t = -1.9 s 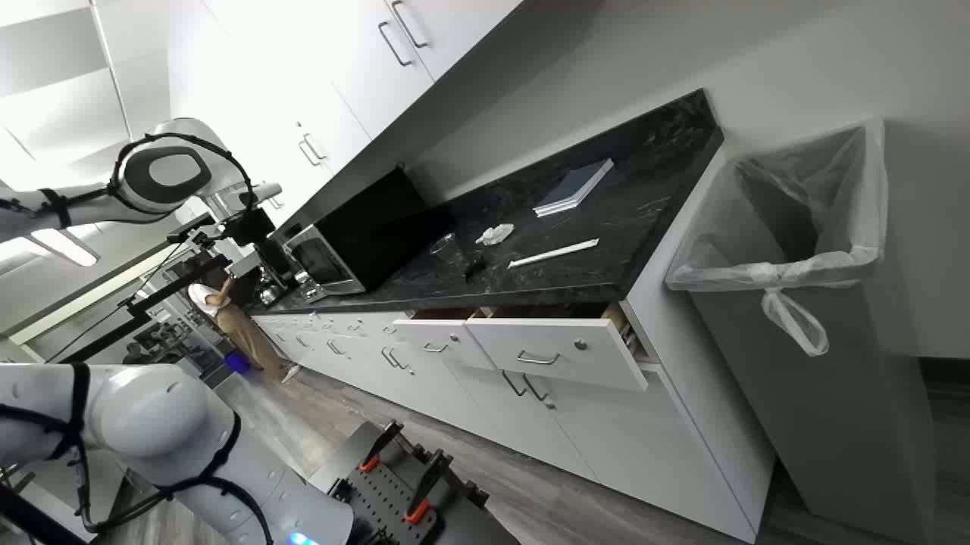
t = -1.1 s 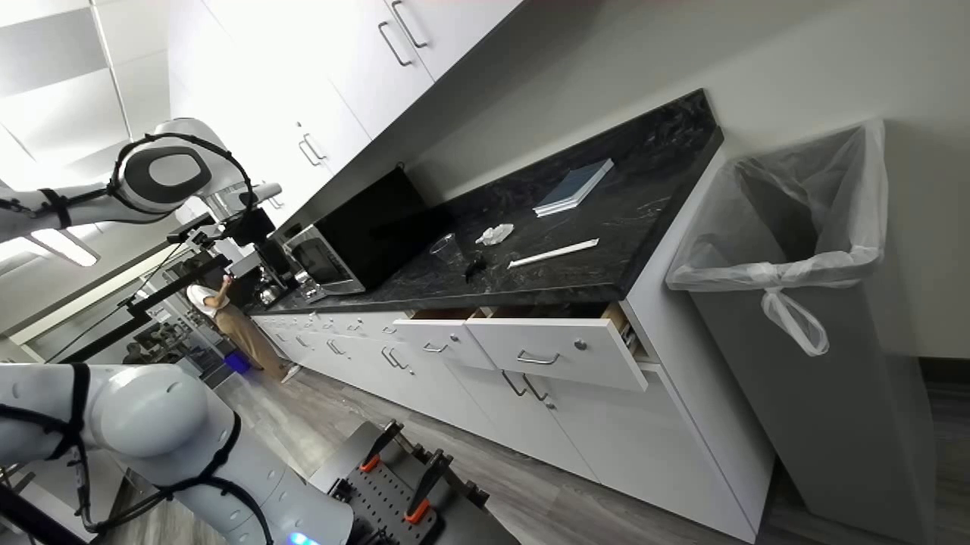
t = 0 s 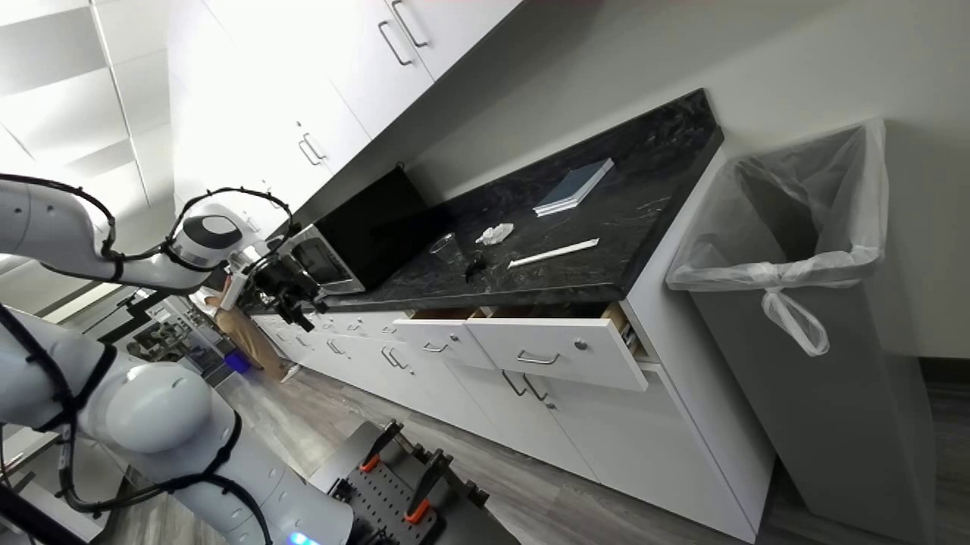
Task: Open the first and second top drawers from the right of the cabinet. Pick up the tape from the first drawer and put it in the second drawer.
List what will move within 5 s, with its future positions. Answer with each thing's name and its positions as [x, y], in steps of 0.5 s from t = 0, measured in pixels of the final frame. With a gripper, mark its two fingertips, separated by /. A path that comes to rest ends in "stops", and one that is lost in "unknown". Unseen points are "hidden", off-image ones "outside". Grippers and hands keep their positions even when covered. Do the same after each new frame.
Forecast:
gripper: [327, 312]/[312, 329] [345, 324]/[329, 341] [342, 334]/[328, 360] [362, 354]/[355, 385] [380, 361]/[377, 391] [384, 351]/[390, 381] [397, 354]/[407, 381] [406, 344]/[420, 369] [414, 338]/[429, 361] [421, 340]/[432, 356] [427, 347]/[429, 350]

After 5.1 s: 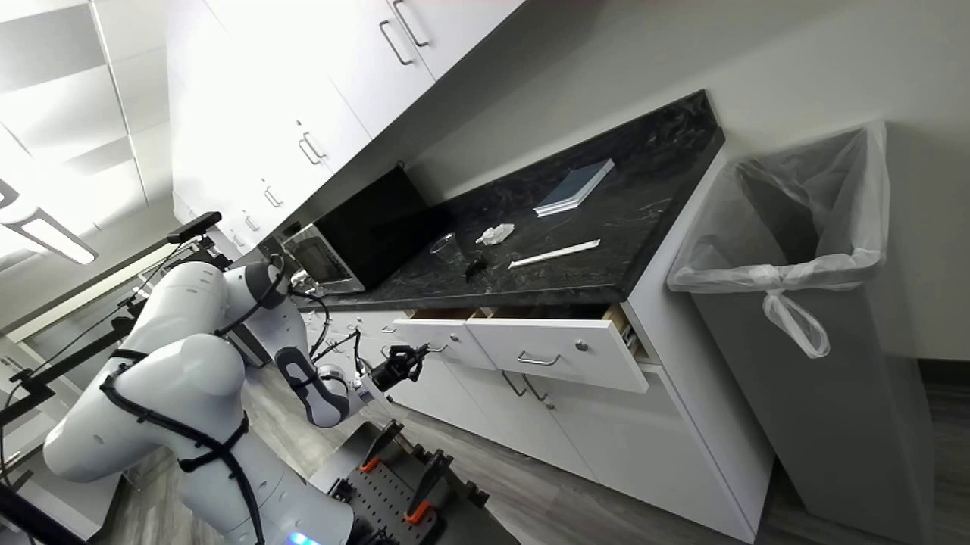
empty white-fronted wooden drawer: [446, 335] [442, 338] [433, 348] [426, 356] [420, 362] stops
gripper: [428, 347]/[429, 349] [423, 352]/[424, 355] [407, 370]/[408, 372] [393, 384]/[395, 387] [382, 397]/[384, 399] [379, 402]/[387, 414] [351, 391]/[366, 417] [326, 356]/[343, 383] [334, 348]/[350, 374] [357, 318]/[369, 340] [374, 297]/[383, 315]

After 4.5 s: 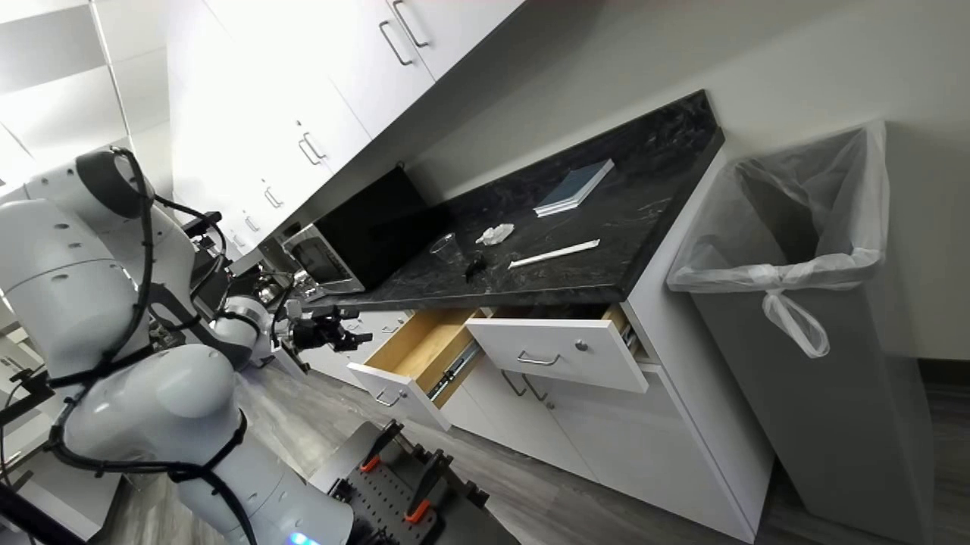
gripper: [359, 316]/[370, 338] [374, 296]/[383, 314] [378, 289]/[388, 302] [417, 266]/[425, 267] [437, 285]/[447, 272] [444, 291]/[456, 268] [484, 317]/[498, 277] [488, 324]/[503, 283] [489, 332]/[504, 292] [496, 328]/[509, 290] [505, 328]/[516, 290]

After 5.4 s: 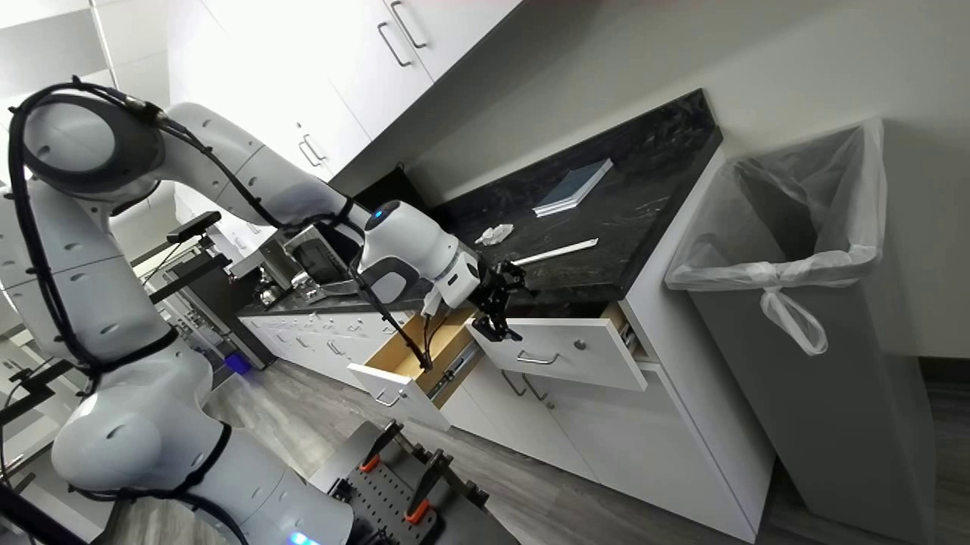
filled white-fronted wooden drawer: [559, 344] [559, 344] [559, 344] [559, 344] [559, 344] [559, 344] [559, 344] [559, 344] [555, 348] [539, 369] [534, 376]
gripper: [520, 338]/[532, 300] [522, 344]/[535, 305] [524, 350]/[537, 313] [525, 349]/[537, 312] [518, 339]/[527, 299] [535, 336]/[541, 306] [545, 355]/[551, 323] [549, 340]/[553, 322] [544, 349]/[549, 334] [519, 399]/[527, 383] [506, 416]/[517, 400]

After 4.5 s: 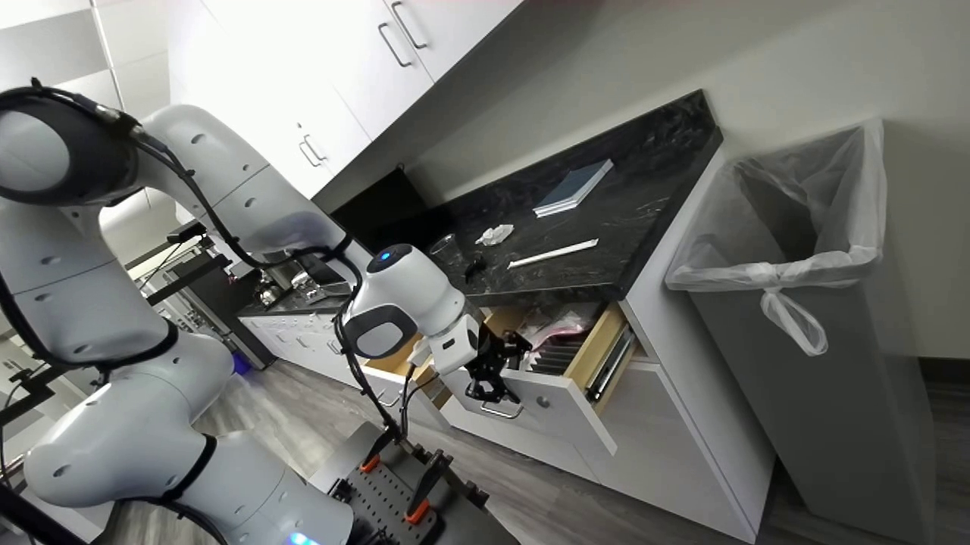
gripper: [517, 401]/[526, 385] [505, 416]/[516, 401] [490, 437]/[508, 417] [478, 389]/[505, 350] [410, 350]/[437, 323] [390, 281]/[420, 274] [394, 282]/[423, 277] [395, 282]/[423, 277] [418, 295]/[431, 282] [426, 325]/[438, 307] [443, 329]/[449, 307]

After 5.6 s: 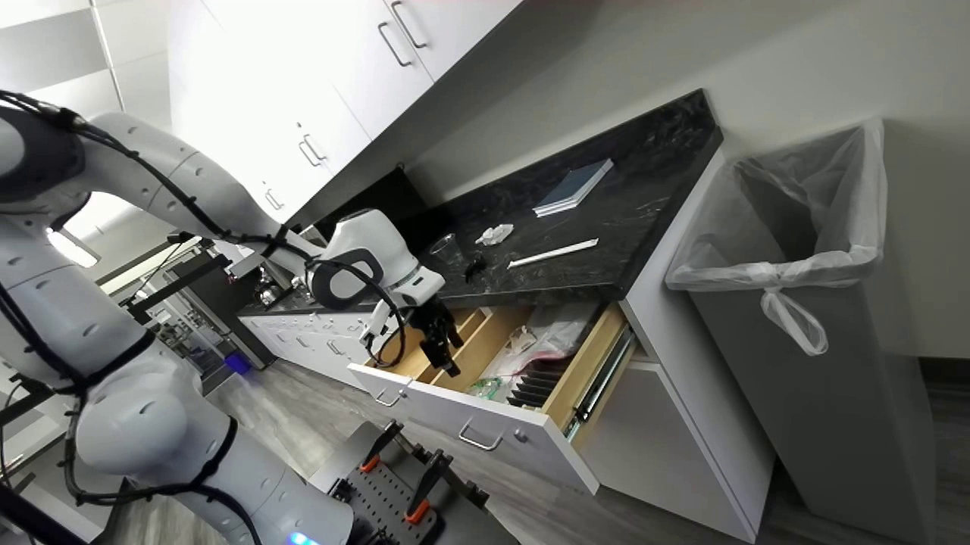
gripper: [458, 372]/[460, 346] [463, 393]/[464, 368] [470, 396]/[473, 370] [478, 397]/[478, 371] [482, 396]/[483, 373] [489, 399]/[490, 375] [497, 397]/[497, 381] [497, 376]/[497, 375] [475, 369]/[476, 362] [480, 363]/[477, 350] [487, 383]/[481, 367]

